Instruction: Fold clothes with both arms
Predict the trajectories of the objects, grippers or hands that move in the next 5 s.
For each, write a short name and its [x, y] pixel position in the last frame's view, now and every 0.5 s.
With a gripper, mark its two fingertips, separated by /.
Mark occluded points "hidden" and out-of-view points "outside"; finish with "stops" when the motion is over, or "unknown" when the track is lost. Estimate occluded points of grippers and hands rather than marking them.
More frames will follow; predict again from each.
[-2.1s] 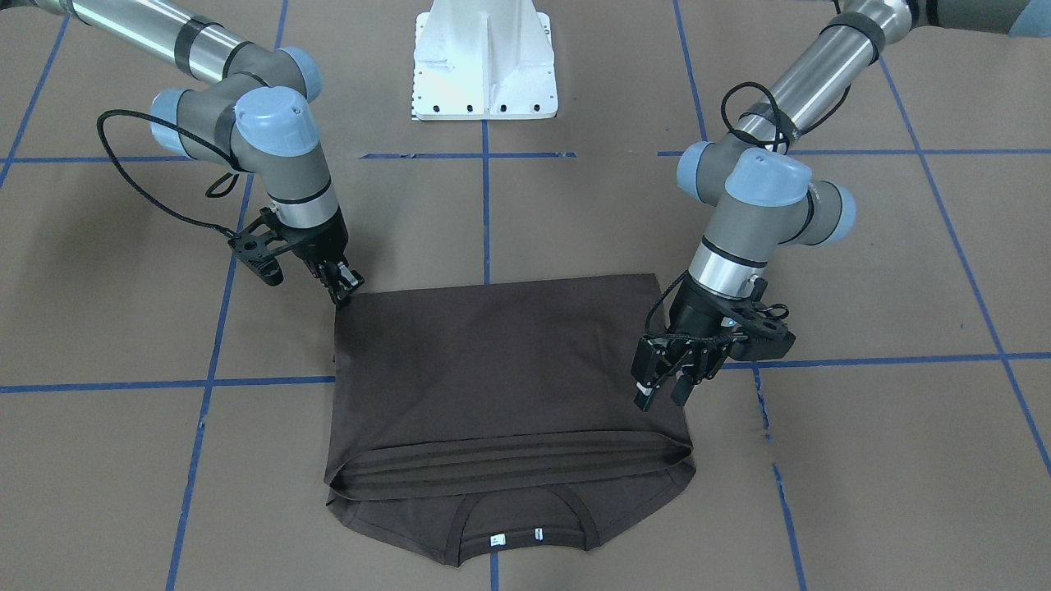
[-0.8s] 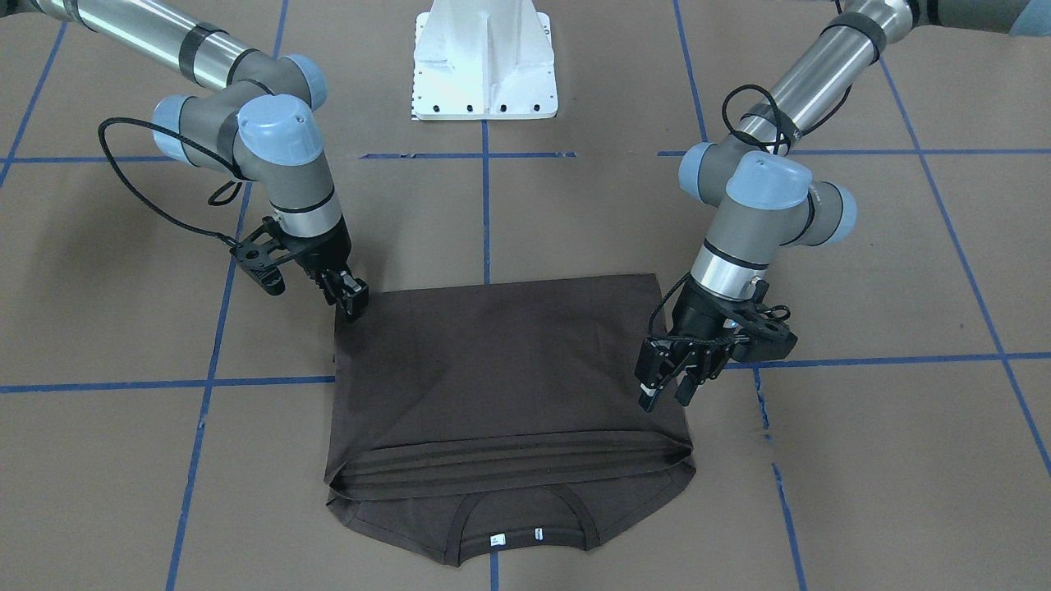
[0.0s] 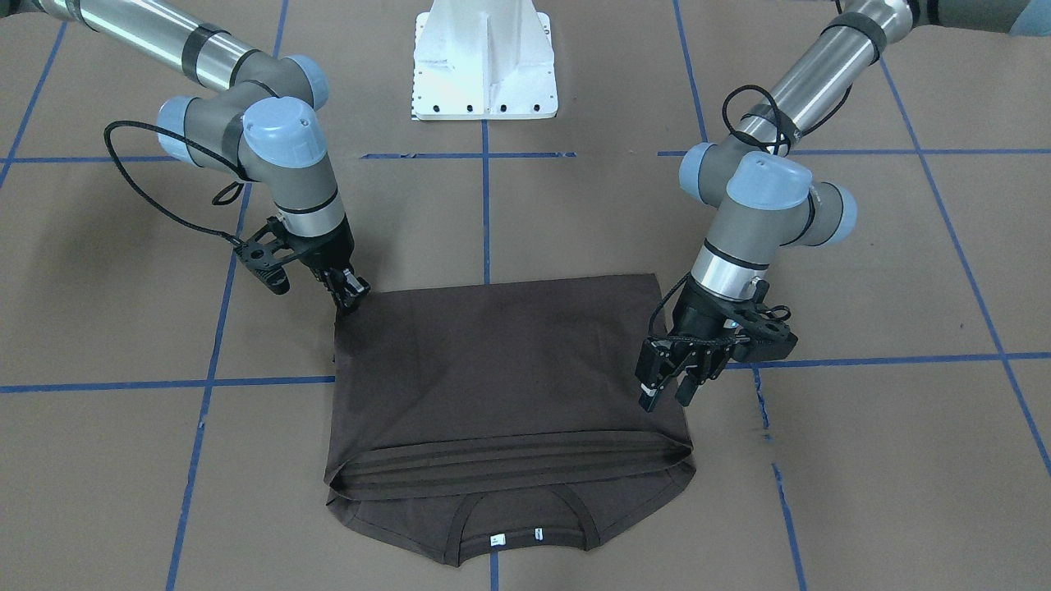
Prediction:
dark brown T-shirt: [509, 414] [509, 414] [509, 414] [509, 414] [509, 414] [509, 414] [509, 414] [504, 409] [491, 397] [446, 324] [432, 284]
robot's left gripper: [679, 405]/[645, 409] [679, 405]/[645, 409] [678, 404]/[644, 409] [678, 404]/[645, 409] [678, 404]/[645, 409] [679, 404]/[645, 410] [681, 406]/[647, 411] [684, 405]/[650, 411] [685, 403]/[651, 409] [665, 389]/[630, 392] [632, 320]/[598, 318]
robot's right gripper: [351, 310]/[345, 305] [350, 299]/[350, 299] [352, 307]/[340, 297] [358, 313]/[337, 295] [355, 315]/[337, 299] [355, 313]/[338, 298] [355, 310]/[343, 300] [342, 309]/[341, 309] [329, 274]/[328, 274] [339, 173]/[338, 172] [369, 83]/[365, 81]

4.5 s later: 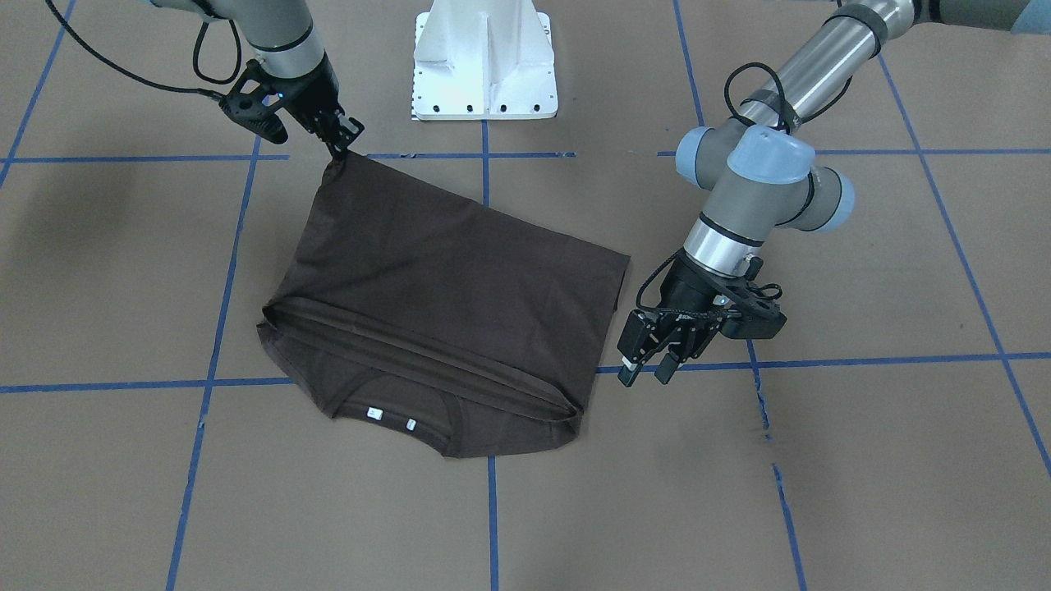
dark brown T-shirt: [442, 317] [431, 280] [420, 246] [420, 246] [420, 246] [420, 246] [449, 264] [486, 300] [522, 355] stops
robot's left gripper: [661, 385]/[626, 387] [629, 312]/[595, 310] [603, 228]/[568, 229] [596, 208]/[562, 215] [594, 211]/[563, 220] [590, 222]/[570, 228] [603, 253]/[602, 253] [636, 365]/[635, 365] [645, 463]/[628, 468] [666, 361]/[615, 363] [670, 340]/[618, 338]
robot's right gripper: [341, 161]/[341, 161] [372, 80]/[365, 76] [383, 101]/[347, 80] [354, 159]/[311, 132] [345, 183]/[302, 155] [346, 188]/[303, 160] [344, 196]/[302, 166] [345, 200]/[302, 171] [390, 214]/[346, 189] [453, 209]/[403, 196] [474, 220]/[422, 215]

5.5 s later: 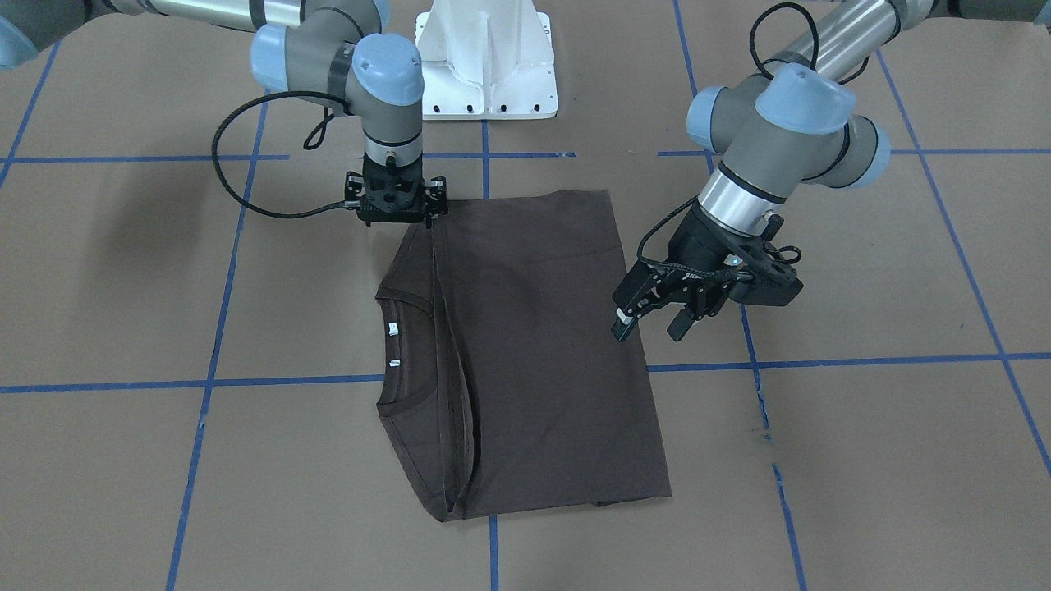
robot's left gripper: [670, 339]/[618, 338] [668, 338]/[618, 338] [668, 338]/[618, 339] [668, 338]/[619, 339] [669, 338]/[619, 340] [669, 338]/[620, 340] [669, 338]/[620, 340] [668, 338]/[619, 341] [626, 285]/[583, 289] [613, 215]/[576, 224] [609, 190]/[575, 200]
robot's right gripper: [428, 225]/[374, 223] [395, 212]/[339, 208] [431, 215]/[392, 197] [445, 226]/[422, 205] [444, 232]/[421, 210] [443, 230]/[420, 209] [438, 224]/[430, 216] [436, 215]/[436, 214] [431, 201]/[430, 200] stops

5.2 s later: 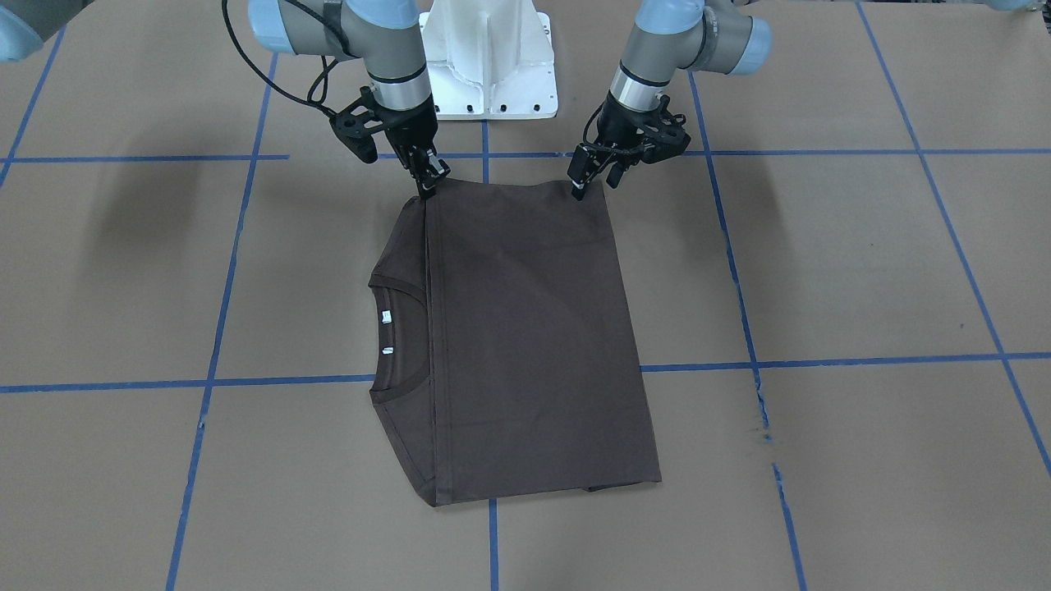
dark brown T-shirt: [516, 341] [516, 341] [512, 334] [503, 311] [493, 288] [486, 279] [486, 300] [486, 320] [486, 335] stops
robot's left gripper: [608, 189]/[576, 200] [602, 193]/[580, 200] [587, 195]/[587, 196] [571, 171]/[571, 171] [552, 126]/[552, 126] [561, 140]/[560, 140] [580, 199]/[579, 199] [596, 263]/[595, 263] [629, 373]/[621, 375] [682, 393]/[629, 400] [644, 363]/[594, 367]
robot's right gripper: [428, 197]/[427, 196] [427, 197]/[427, 196] [428, 196]/[427, 195] [423, 171]/[422, 171] [417, 137]/[416, 137] [400, 160]/[399, 159] [398, 217]/[397, 216] [406, 272]/[405, 271] [420, 377]/[415, 374] [396, 447]/[357, 412] [379, 429]/[335, 393]

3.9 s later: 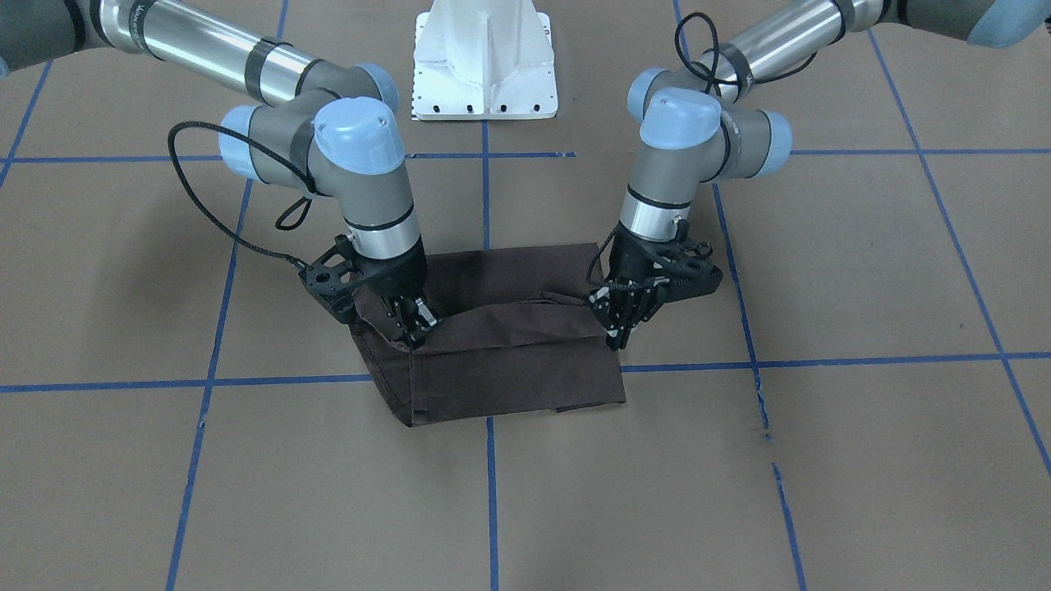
robot's left gripper: [614, 342]/[611, 343] [676, 399]/[632, 406] [662, 371]/[609, 376] [612, 348]/[576, 349] [588, 333]/[588, 333] [616, 367]/[616, 367] [663, 445]/[662, 445] [808, 471]/[806, 470] outside outside outside/[1047, 243]
robot's right gripper: [416, 341]/[415, 340] [401, 439]/[373, 414] [386, 434]/[343, 397] [350, 429]/[308, 393] [337, 427]/[293, 392] [331, 425]/[287, 391] [325, 422]/[283, 388] [208, 426]/[159, 398] outside outside outside

